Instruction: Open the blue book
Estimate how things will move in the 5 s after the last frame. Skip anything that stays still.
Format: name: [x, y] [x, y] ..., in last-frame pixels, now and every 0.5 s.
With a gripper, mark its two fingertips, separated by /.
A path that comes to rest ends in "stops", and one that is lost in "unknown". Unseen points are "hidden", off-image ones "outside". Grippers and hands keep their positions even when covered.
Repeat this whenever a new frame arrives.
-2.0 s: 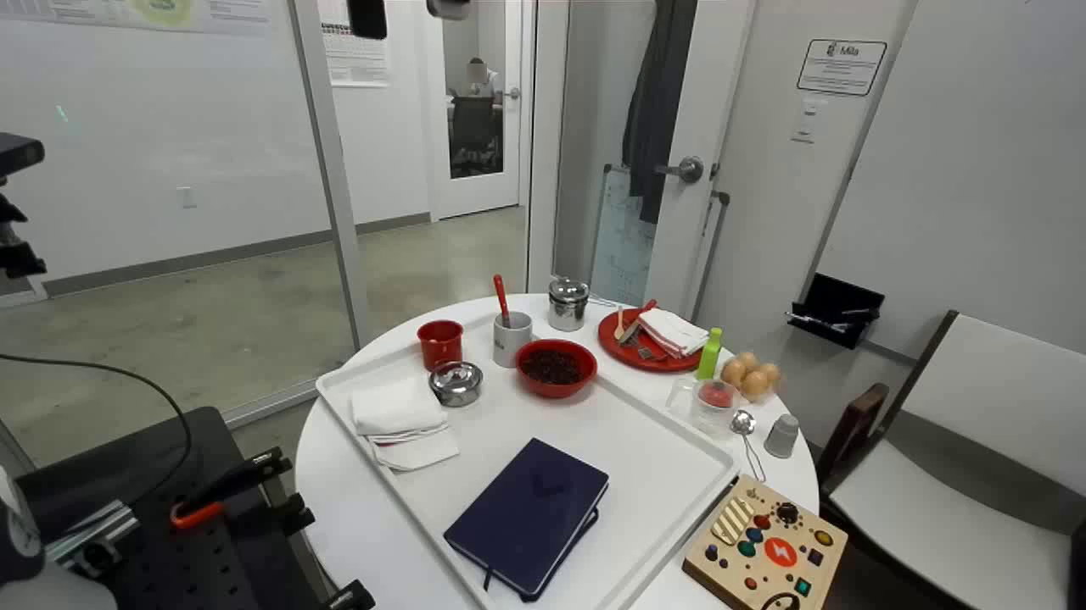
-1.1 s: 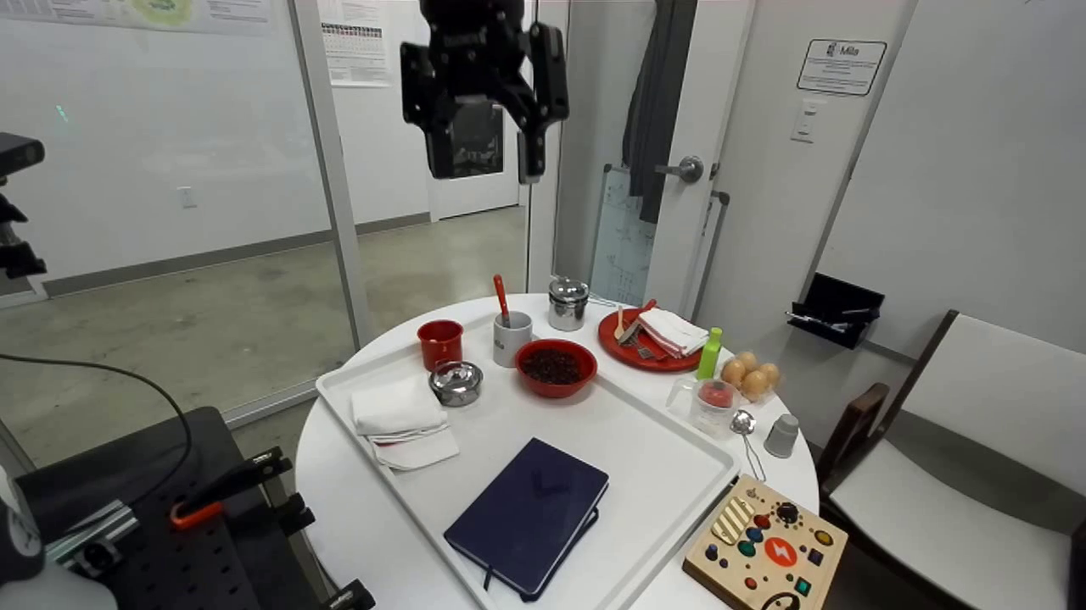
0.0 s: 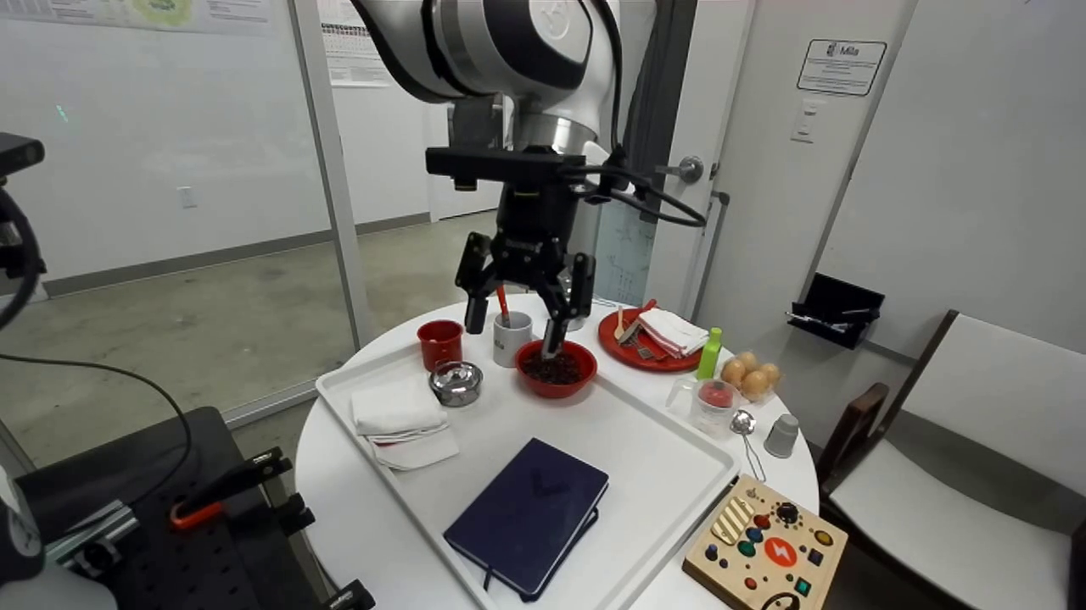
gripper: [550, 358]/[481, 337] [557, 436]/[489, 403] [553, 502]/[497, 456] [569, 501]/[514, 459] [586, 527]/[536, 479] [570, 546]/[528, 496] [572, 543]/[529, 494] [569, 538]/[526, 490] [569, 536]/[526, 489] [567, 529]/[523, 483] [565, 521]/[522, 476]

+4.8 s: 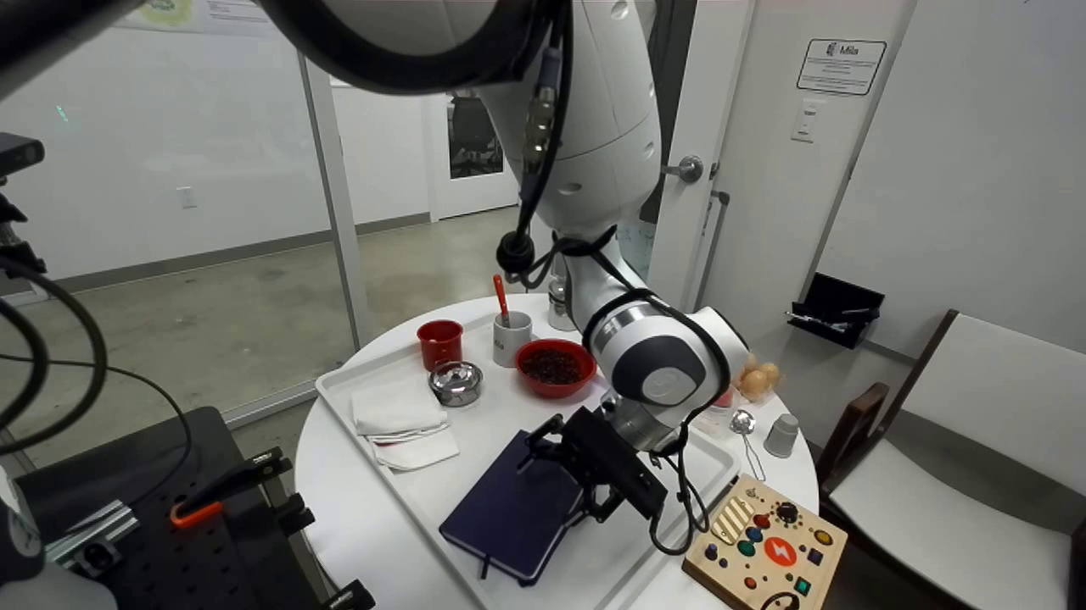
dark blue notebook: [519, 507] [515, 502] [511, 495] [508, 491] [506, 488] [505, 484] [502, 482] [498, 479] [492, 476] [487, 474] [481, 472]
gripper: [565, 525]/[522, 479] [565, 511]/[521, 467] [558, 488]/[510, 449] [550, 469]/[498, 437] [535, 449]/[480, 425] [519, 434]/[464, 419] [511, 424]/[456, 413] [499, 415]/[445, 406] [482, 412]/[429, 397] stops

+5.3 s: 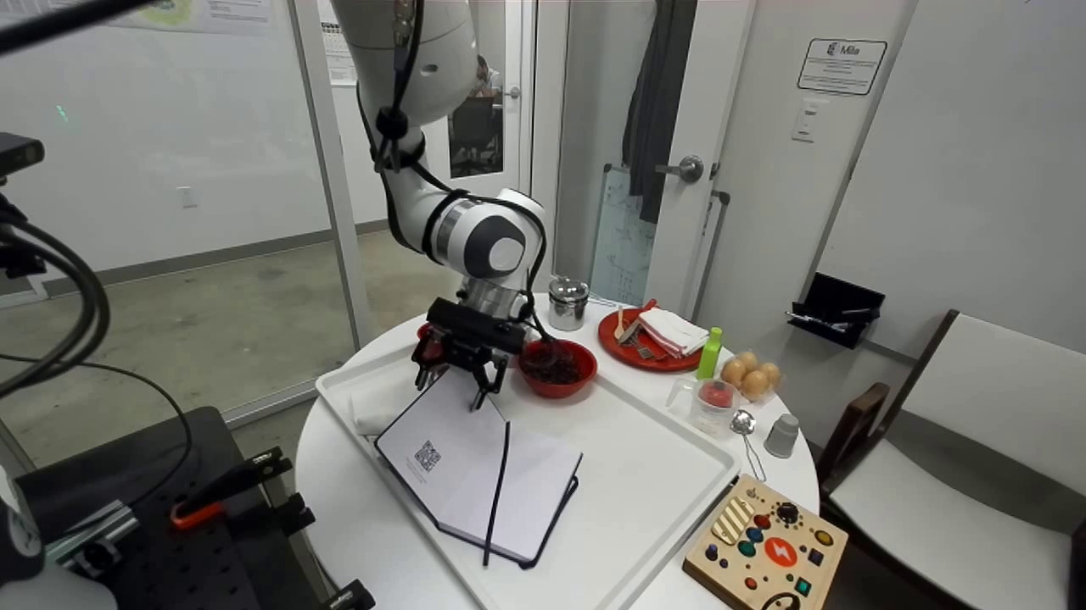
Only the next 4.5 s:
gripper: [473, 410]/[424, 392] [458, 404]/[408, 389] [446, 404]/[394, 389] [435, 401]/[382, 386] [432, 411]/[380, 394] [430, 418]/[381, 399] [434, 428]/[386, 408] [439, 428]/[392, 407] [452, 424]/[404, 401] [482, 416]/[433, 393]

